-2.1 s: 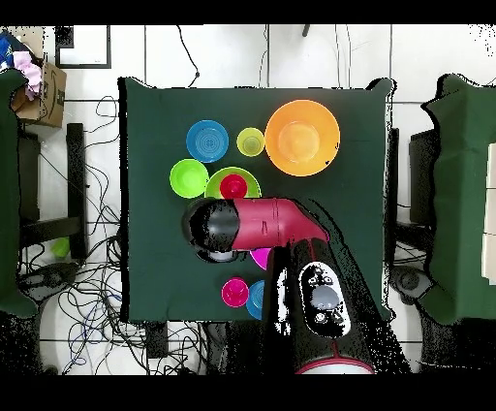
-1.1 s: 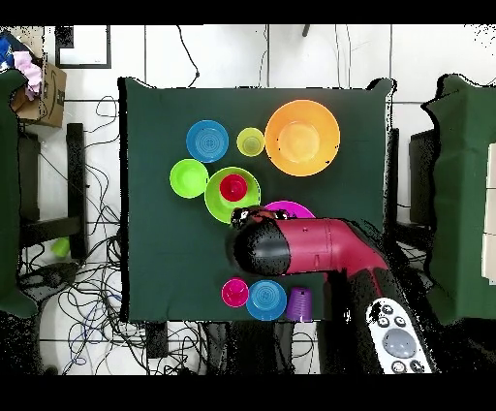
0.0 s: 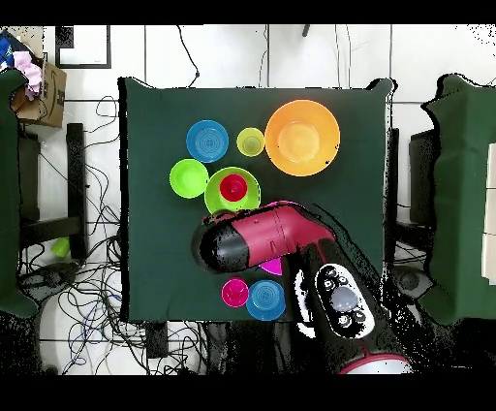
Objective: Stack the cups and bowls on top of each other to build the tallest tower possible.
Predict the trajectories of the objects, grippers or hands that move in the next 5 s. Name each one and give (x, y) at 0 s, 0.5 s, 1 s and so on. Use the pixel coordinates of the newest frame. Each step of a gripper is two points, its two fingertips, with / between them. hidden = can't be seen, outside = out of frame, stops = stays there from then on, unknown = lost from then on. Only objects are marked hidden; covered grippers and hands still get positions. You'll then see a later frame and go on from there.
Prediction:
large magenta bowl: (284, 238) (284, 238) (284, 238) (284, 238) (284, 238) (284, 238) (285, 238) (286, 237) (288, 237) (295, 238) (306, 242)
gripper: (224, 218)/(240, 215) (229, 221)/(244, 218) (236, 219)/(251, 216) (238, 219)/(253, 216) (241, 223)/(255, 219) (244, 228)/(258, 224) (246, 234)/(260, 230) (252, 233)/(256, 231) (252, 233)/(256, 231) (262, 232)/(262, 232) (273, 235)/(273, 235)

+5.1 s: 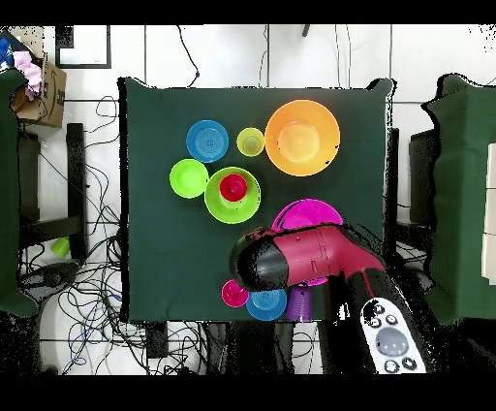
large magenta bowl: (308, 242) (302, 229) (279, 215) (256, 200) (242, 200) (242, 205) (249, 207) (253, 203) (244, 205) (246, 197) (249, 187)
gripper: (272, 237)/(272, 237) (262, 231)/(262, 231) (238, 215)/(238, 215) (216, 210)/(216, 210) (209, 210)/(209, 210) (211, 211)/(211, 211) (222, 213)/(222, 213) (223, 212)/(223, 212) (212, 203)/(212, 203) (216, 198)/(216, 198) (221, 193)/(221, 193)

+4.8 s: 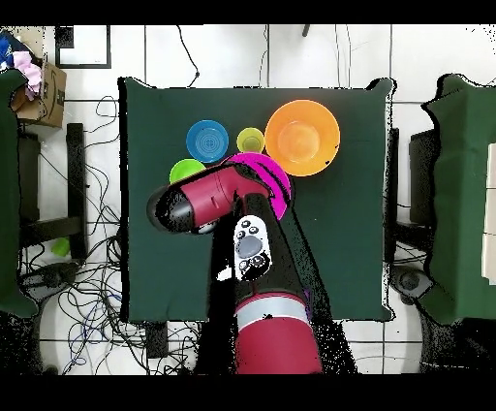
large magenta bowl: (250, 193) (249, 181) (240, 177) (235, 203) (236, 223) (247, 231) (254, 232) (253, 229) (252, 227) (251, 220) (251, 210)
gripper: (219, 198)/(219, 198) (218, 190)/(218, 190) (211, 189)/(211, 189) (199, 205)/(199, 205) (202, 232)/(202, 232) (214, 234)/(214, 234) (222, 235)/(222, 235) (221, 232)/(221, 232) (219, 228)/(219, 228) (218, 219)/(218, 219) (219, 208)/(219, 208)

